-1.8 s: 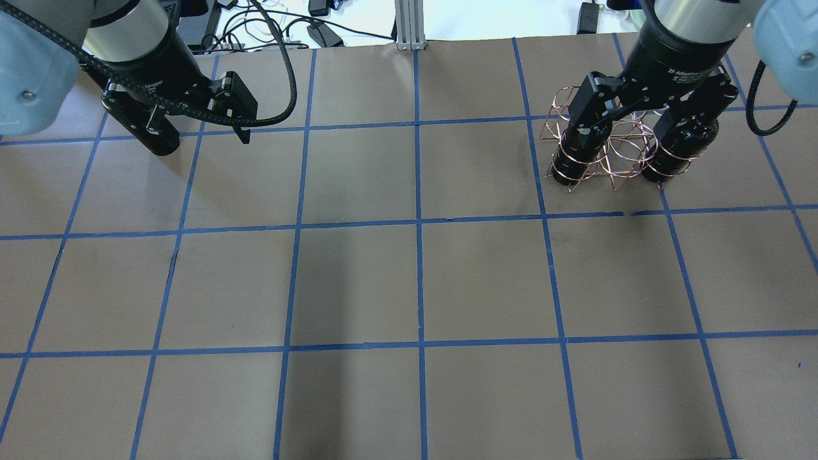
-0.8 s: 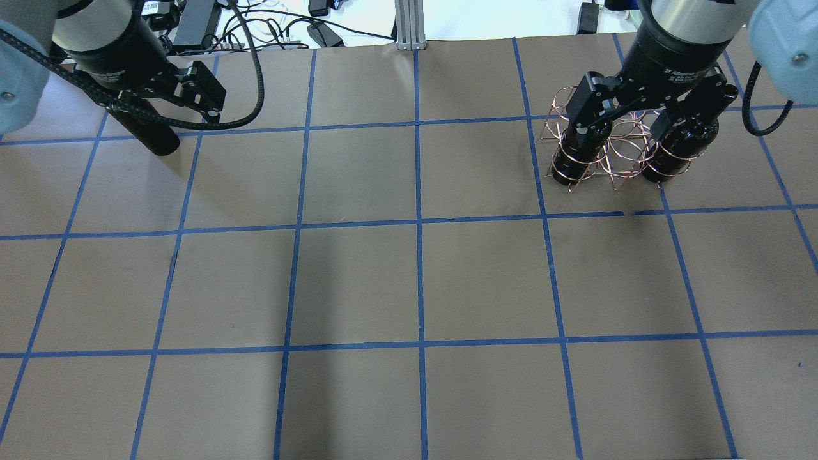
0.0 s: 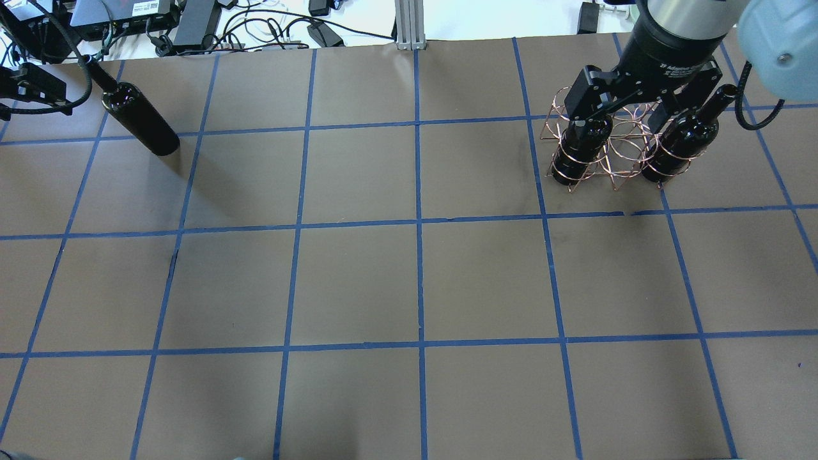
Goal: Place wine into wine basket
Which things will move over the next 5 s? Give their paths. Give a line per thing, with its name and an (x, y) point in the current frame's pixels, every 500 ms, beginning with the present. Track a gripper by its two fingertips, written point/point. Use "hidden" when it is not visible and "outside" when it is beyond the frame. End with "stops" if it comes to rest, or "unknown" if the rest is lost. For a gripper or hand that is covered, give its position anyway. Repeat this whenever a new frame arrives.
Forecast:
dark wine bottle: (138, 115) (138, 115) (138, 115) (138, 115) (138, 115) (138, 115) (138, 115) (198, 117) (290, 148) (344, 171) (356, 191)
robot's left gripper: (11, 115)/(68, 110) (43, 96)/(94, 92) (69, 82)/(115, 79) (71, 69)/(111, 68) (83, 70)/(115, 71) (94, 71)/(114, 71) (95, 70)/(112, 70) (145, 56)/(164, 55) (260, 97)/(279, 94) (316, 128)/(336, 123) (332, 153)/(350, 146)

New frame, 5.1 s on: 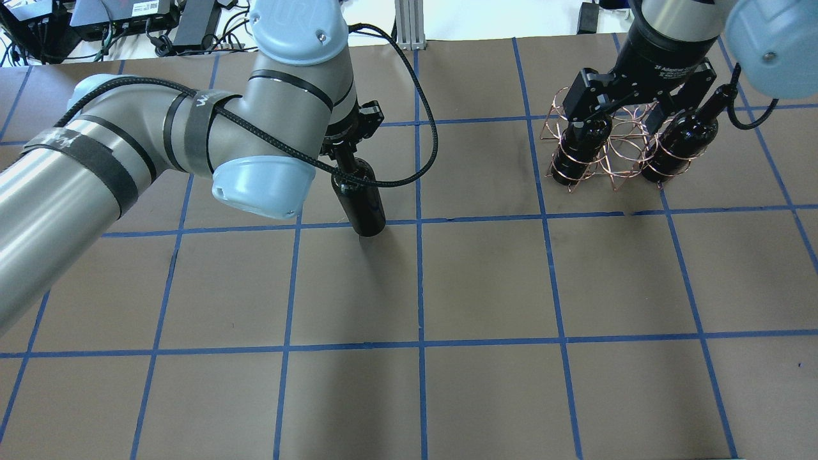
robot's left gripper: (332, 154)/(351, 147) (338, 159)/(357, 152) (341, 163)/(359, 156) (335, 165)/(365, 154) (330, 155)/(365, 143) (276, 97)/(319, 88) (158, 97)/(205, 97) (125, 112)/(171, 116) (121, 120)/(171, 125) (114, 123)/(171, 129) (109, 125)/(170, 133)
robot's right gripper: (580, 136)/(646, 130) (581, 136)/(647, 130) (581, 136)/(647, 130) (581, 136)/(648, 130) (582, 136)/(648, 129) (585, 131)/(652, 124) (564, 120)/(631, 114) (452, 124)/(516, 116) (373, 148)/(435, 142) (329, 169)/(389, 167) (325, 180)/(382, 177)

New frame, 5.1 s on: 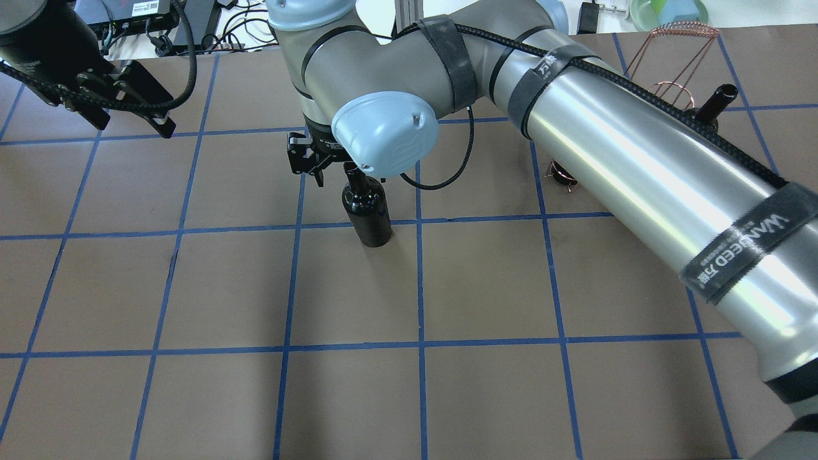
dark wine bottle: (366, 206) (366, 206) (365, 206) (361, 205) (360, 205) (360, 206) (360, 206) (360, 206) (358, 205) (360, 203) (401, 184)
robot's right gripper: (325, 181)/(382, 178) (331, 188)/(380, 185) (338, 191)/(374, 188) (352, 192)/(359, 192) (345, 192)/(359, 191) (320, 187)/(375, 185) (320, 183)/(374, 181) (325, 184)/(374, 182) (342, 184)/(363, 183) (346, 180)/(366, 179) (357, 175)/(376, 173)

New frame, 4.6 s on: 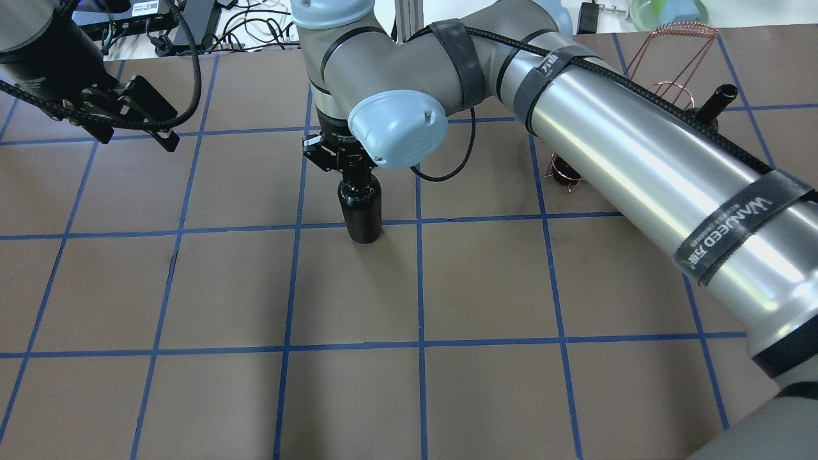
dark wine bottle: (360, 202) (416, 178) (472, 153) (541, 141) (621, 138) (668, 127) (681, 106) (670, 96) (659, 91) (654, 96) (651, 102)
robot's right gripper: (349, 178)/(369, 177) (367, 171)/(387, 168) (442, 131)/(462, 127) (548, 98)/(571, 93) (632, 96)/(656, 90) (697, 83)/(721, 77) (701, 62)/(724, 54) (683, 49)/(705, 41) (675, 52)/(696, 45) (671, 60)/(691, 53) (667, 65)/(686, 59)

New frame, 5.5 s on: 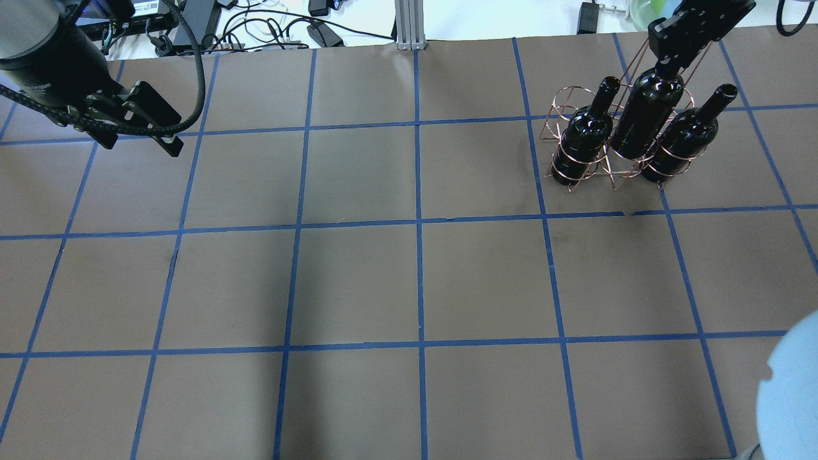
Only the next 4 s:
dark wine bottle: (648, 109) (643, 117) (640, 123) (636, 129) (636, 136) stops
robot's right gripper: (663, 70)/(682, 63) (656, 78)/(675, 72) (653, 84)/(670, 78) (648, 90)/(665, 84) (649, 90)/(667, 84) (647, 91)/(676, 81) (656, 84)/(696, 71) (669, 74)/(743, 68) (623, 80)/(703, 82)

